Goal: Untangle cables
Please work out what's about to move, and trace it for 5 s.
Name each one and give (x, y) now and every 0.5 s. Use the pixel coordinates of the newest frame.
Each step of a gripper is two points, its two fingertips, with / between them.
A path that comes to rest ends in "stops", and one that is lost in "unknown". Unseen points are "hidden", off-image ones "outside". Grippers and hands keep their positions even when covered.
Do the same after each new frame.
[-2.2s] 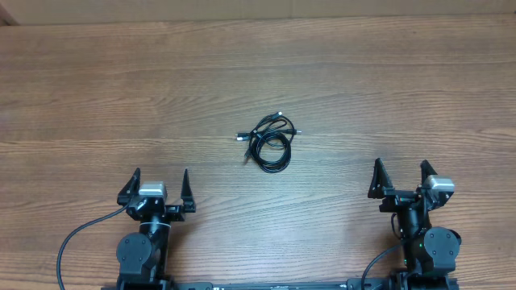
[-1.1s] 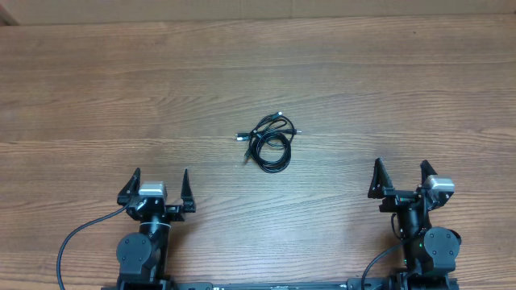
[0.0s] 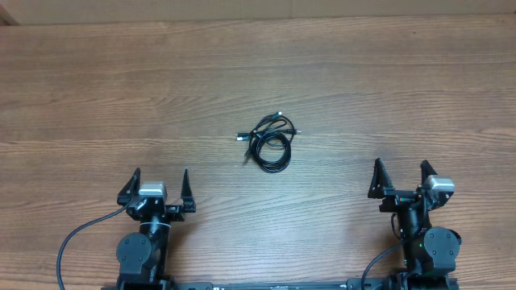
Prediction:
robot's left gripper: (141, 170)/(185, 171) (141, 170)/(185, 171) (142, 170)/(186, 171) (156, 157)/(201, 170) (153, 154)/(199, 170) (173, 131)/(216, 150) (193, 128)/(230, 147) (195, 142)/(233, 146) (204, 157)/(239, 144) stops

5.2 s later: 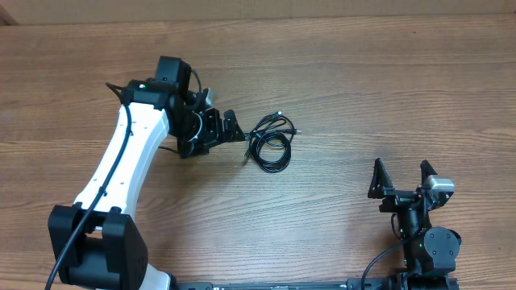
short black cable: (270, 138) (270, 138) (270, 138) (270, 138) (270, 138) (270, 138) (270, 138) (270, 138) (270, 138) (268, 137) (270, 114)
robot's left gripper: (212, 149)/(246, 137) (231, 113)/(269, 116) (247, 123)/(282, 131) (258, 123)/(280, 131) (253, 121)/(285, 133) (253, 121)/(285, 133) (253, 120)/(286, 132) (256, 124)/(279, 137) (261, 122)/(277, 134) (268, 133)/(268, 133) (281, 94)/(281, 94)

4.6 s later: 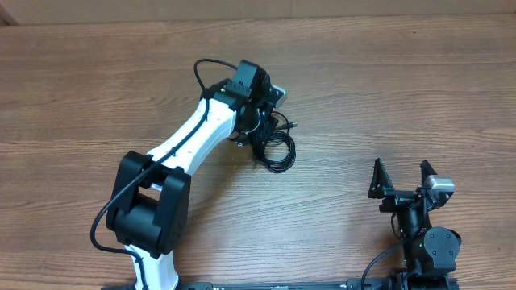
short black cable: (268, 137) (270, 109) (264, 82) (262, 82) (262, 87) (267, 90) (271, 93) (274, 83) (280, 73) (287, 71) (289, 71)
long coiled black cable: (274, 146) (275, 136) (269, 128) (262, 128) (256, 129) stops
robot's left gripper: (269, 131)/(269, 131) (282, 87)/(282, 87) (268, 44)/(268, 44) (289, 24)/(289, 24) (275, 65)/(275, 65) (288, 67)/(288, 67) (292, 72)/(292, 72) (293, 47)/(293, 47) (295, 20)/(295, 20) (308, 29)/(308, 29) (308, 30)/(308, 30)
robot's right gripper: (381, 161)/(424, 163) (381, 161)/(424, 163) (381, 161)/(424, 163) (381, 161)/(424, 163) (381, 161)/(424, 163) (377, 161)/(419, 162) (349, 191)/(379, 158) (341, 160)/(372, 133) (288, 162)/(302, 124) (260, 115)/(288, 87) (268, 97)/(289, 82)

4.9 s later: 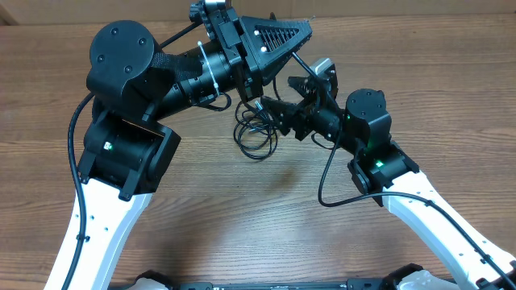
short black cable: (289, 71) (292, 69) (284, 55) (300, 50) (333, 63) (356, 91) (332, 114) (323, 119) (317, 123) stops
long coiled black cable: (256, 128) (257, 128) (264, 136) (270, 140) stops
robot's left gripper: (308, 29)/(308, 29) (307, 31)/(307, 31) (247, 35)/(253, 29) (224, 76)/(260, 64) (230, 88)/(273, 97) (182, 84)/(220, 73) (265, 94)/(295, 114) (277, 94)/(301, 114) (304, 97)/(320, 112) (304, 103)/(316, 114) (309, 106)/(313, 110)
robot's right gripper: (268, 98)/(290, 81) (279, 89)/(279, 89) (297, 78)/(297, 78) (327, 57)/(327, 57) (360, 32)/(360, 32) (364, 27)/(364, 27) (346, 53)/(346, 53) (329, 62)/(329, 63) (319, 68)/(319, 68) (319, 68)/(319, 68) (316, 70)/(316, 70)

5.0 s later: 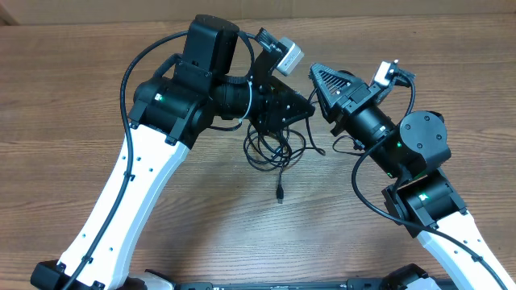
short black cable: (314, 125) (313, 125) (323, 111) (323, 94) (288, 62) (253, 30) (224, 29) (209, 31) (192, 34) (165, 41) (137, 49)
robot's left gripper: (309, 106)/(313, 110) (312, 106)/(315, 109) (313, 103)/(313, 103) (334, 62)/(334, 63) outside outside outside outside outside (23, 47)/(48, 23) (51, 65)/(71, 39)
robot's right gripper: (316, 70)/(316, 70) (315, 71)/(315, 71) (321, 64)/(321, 74) (382, 73)/(392, 105) (389, 124)/(402, 162) (378, 145)/(398, 180) (348, 152)/(374, 180) (346, 156)/(376, 182) (347, 159)/(380, 182) stops

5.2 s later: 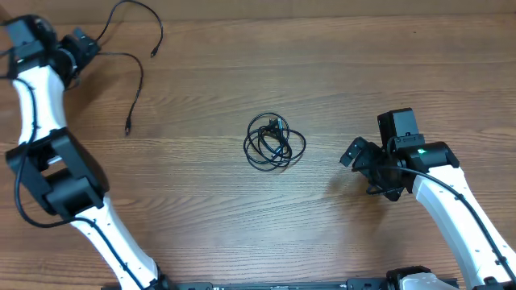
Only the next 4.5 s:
short black cable: (127, 52) (124, 53) (100, 48) (69, 42) (70, 44) (64, 45) stops
robot's left gripper: (72, 67)/(95, 41) (85, 83)/(107, 56) (75, 67)/(75, 66) outside/(1, 14) (31, 83)/(56, 57) (1, 107)/(31, 82) (22, 103)/(31, 96) (36, 62)/(36, 62) (41, 73)/(56, 45) (71, 51)/(79, 17)

